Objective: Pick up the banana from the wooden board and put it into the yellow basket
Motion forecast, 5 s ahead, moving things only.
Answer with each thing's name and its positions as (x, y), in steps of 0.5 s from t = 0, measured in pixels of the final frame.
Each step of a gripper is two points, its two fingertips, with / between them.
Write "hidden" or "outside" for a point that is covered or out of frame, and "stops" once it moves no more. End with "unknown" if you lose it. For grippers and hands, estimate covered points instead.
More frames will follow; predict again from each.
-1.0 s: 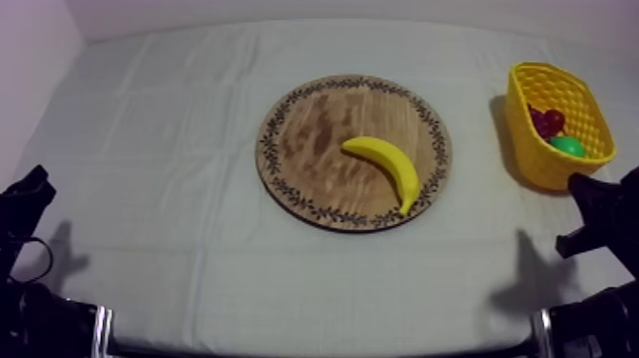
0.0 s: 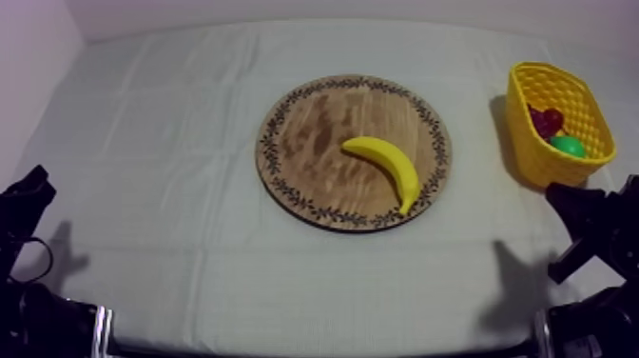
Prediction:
yellow banana: (390, 165) (390, 165) (390, 165) (390, 165) (390, 165) (390, 165) (390, 165) (390, 165) (392, 167) (399, 140) (416, 90)
robot's right gripper: (553, 187)/(553, 187) (547, 188)/(547, 188) (543, 141)/(543, 141) (476, 92)/(476, 92) (396, 101)/(411, 85) (385, 128)/(430, 81) (379, 162)/(421, 114) (371, 180)/(408, 134) (379, 168)/(397, 146) (383, 149)/(399, 130) (398, 84)/(417, 64)

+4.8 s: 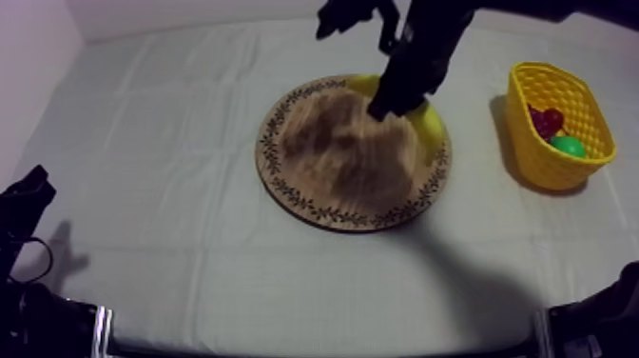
yellow banana: (408, 106) (427, 66) (482, 37) (557, 50) (580, 75) (572, 111) (550, 130) stops
robot's right gripper: (391, 110)/(409, 90) (408, 65)/(429, 46) (469, 39)/(493, 30) (546, 47)/(569, 44) (576, 64)/(599, 63) (559, 100)/(582, 98) (539, 113)/(585, 111) (538, 104)/(590, 102) (557, 101)/(604, 98) (586, 129)/(607, 126) (592, 176)/(594, 176)

